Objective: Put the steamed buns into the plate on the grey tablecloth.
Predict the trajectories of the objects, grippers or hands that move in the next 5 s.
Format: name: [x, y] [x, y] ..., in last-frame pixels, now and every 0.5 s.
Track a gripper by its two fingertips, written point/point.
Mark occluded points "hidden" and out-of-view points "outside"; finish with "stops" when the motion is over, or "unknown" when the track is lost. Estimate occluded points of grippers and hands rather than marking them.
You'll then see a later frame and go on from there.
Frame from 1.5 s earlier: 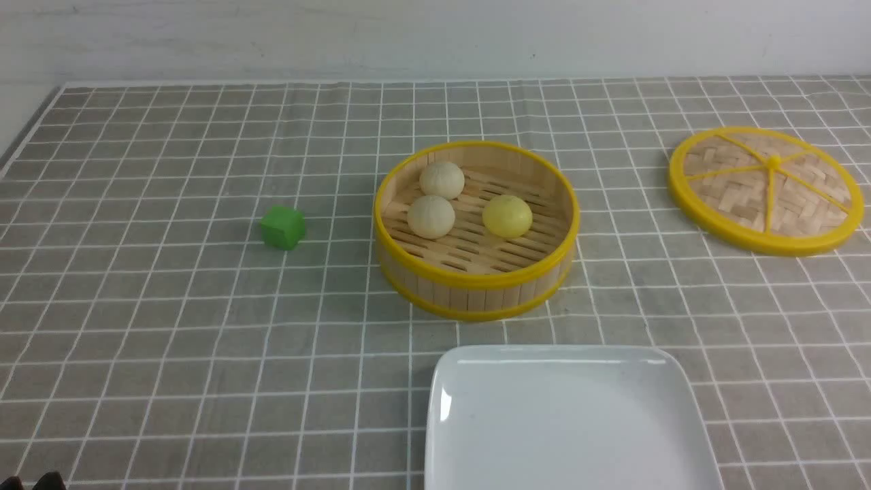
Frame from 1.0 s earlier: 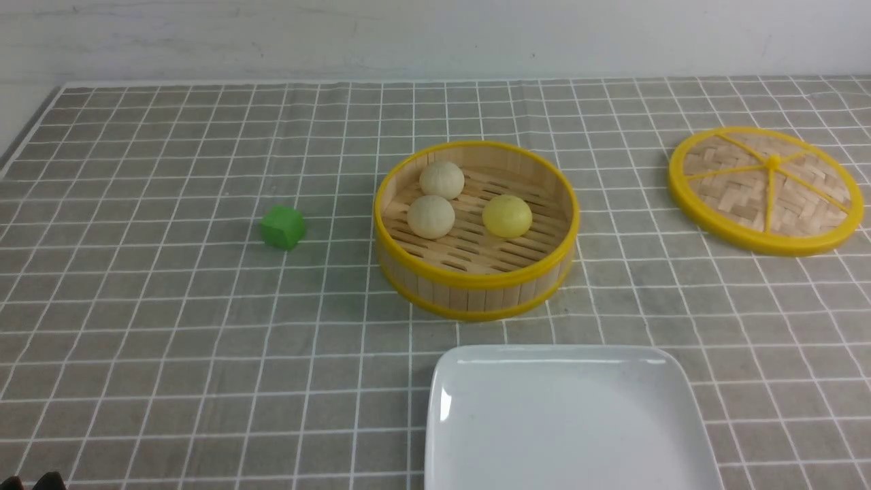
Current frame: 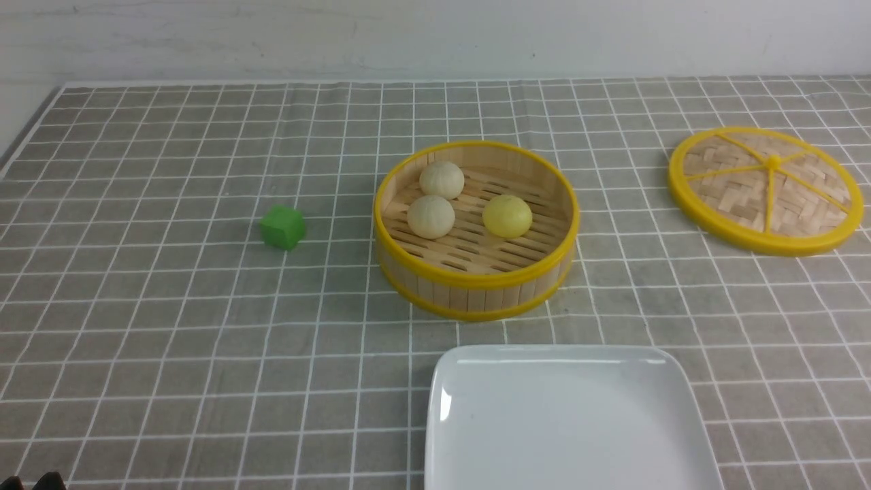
yellow steamed bun: [506, 216] [506, 216] [506, 216] [506, 216] [506, 216] [506, 216] [511, 215] [512, 215] [566, 137] [654, 345] [645, 431]
robot's left gripper: outside outside outside [62, 489]/[85, 475] [108, 465]/[98, 441] [113, 469]/[116, 448] outside/[166, 470] [175, 474]/[202, 453] [161, 453]/[190, 435] [159, 444]/[187, 428] [159, 455]/[189, 442]
robot's right gripper: outside outside outside [832, 470]/[833, 470] [660, 330]/[673, 328] [540, 220]/[574, 209] [483, 208]/[517, 198] [502, 211]/[507, 209] [552, 96]/[554, 95] [670, 360]/[674, 358] [623, 417]/[655, 410]

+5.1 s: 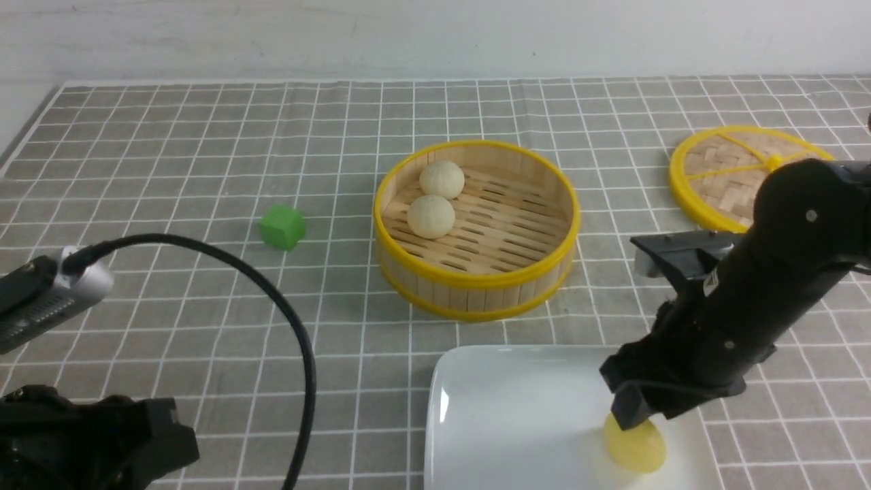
yellow steamed bun: [636, 441] [630, 444] [624, 447] stops
white steamed bun: [431, 216] [431, 216] [431, 216] [431, 216] [431, 216] [431, 216] [431, 216] [424, 189] [430, 207] [499, 431] [509, 459]
robot's left gripper: [160, 458]/[189, 445] [162, 481]/[193, 470] [159, 456]/[159, 456] [270, 297]/[271, 297] [398, 197]/[437, 190] [425, 214]/[461, 209] [411, 204]/[446, 202] [431, 207]/[435, 207] [443, 169]/[447, 170] [497, 419]/[501, 420] [495, 433]/[533, 441]
robot's right gripper: [617, 417]/[655, 409] [711, 330]/[745, 313] outside outside outside outside outside outside outside outside outside

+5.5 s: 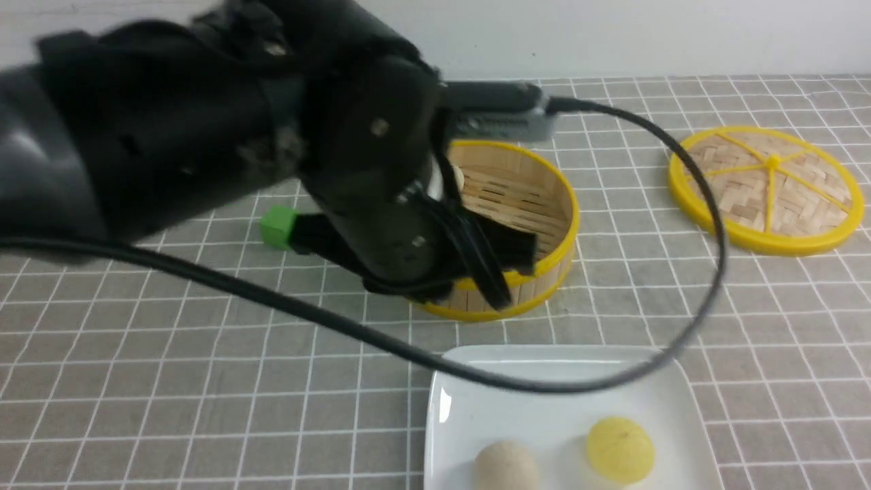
white steamed bun: [441, 180] [441, 180] [441, 180] [442, 180] [450, 165] [461, 126] [480, 277] [502, 384] [501, 398] [509, 384] [518, 382]
robot's left gripper: [434, 292]/[449, 294] [313, 239]/[314, 239] [418, 206]/[424, 206] [420, 177]/[460, 172] [437, 191]/[448, 189] [472, 65]/[475, 65] [463, 329]/[467, 330] [493, 396]/[498, 396] [470, 402]/[512, 410] [434, 382]/[476, 395] [429, 330]/[429, 330]

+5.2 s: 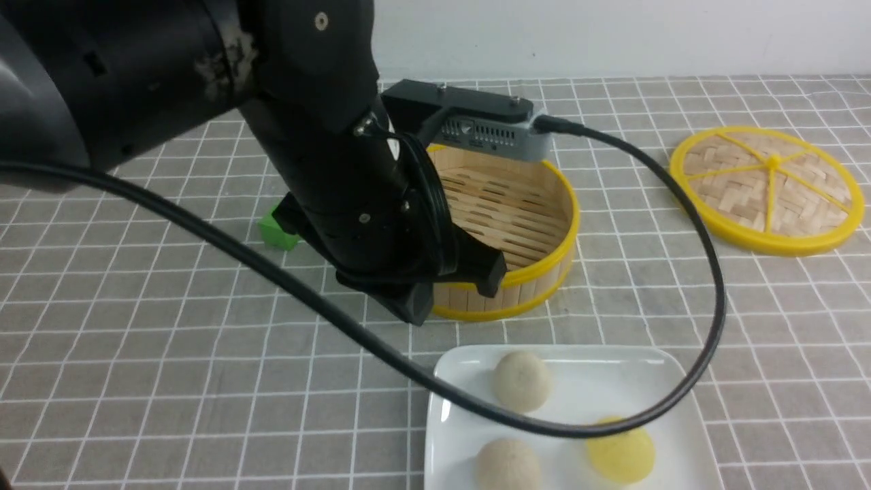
robot's left gripper: [417, 311]/[417, 311] [410, 306]/[411, 306] [399, 297]/[402, 298] [244, 171]/[247, 172] outside [144, 442]/[147, 443] [125, 416]/[130, 417] [128, 405]/[133, 406] outside outside outside

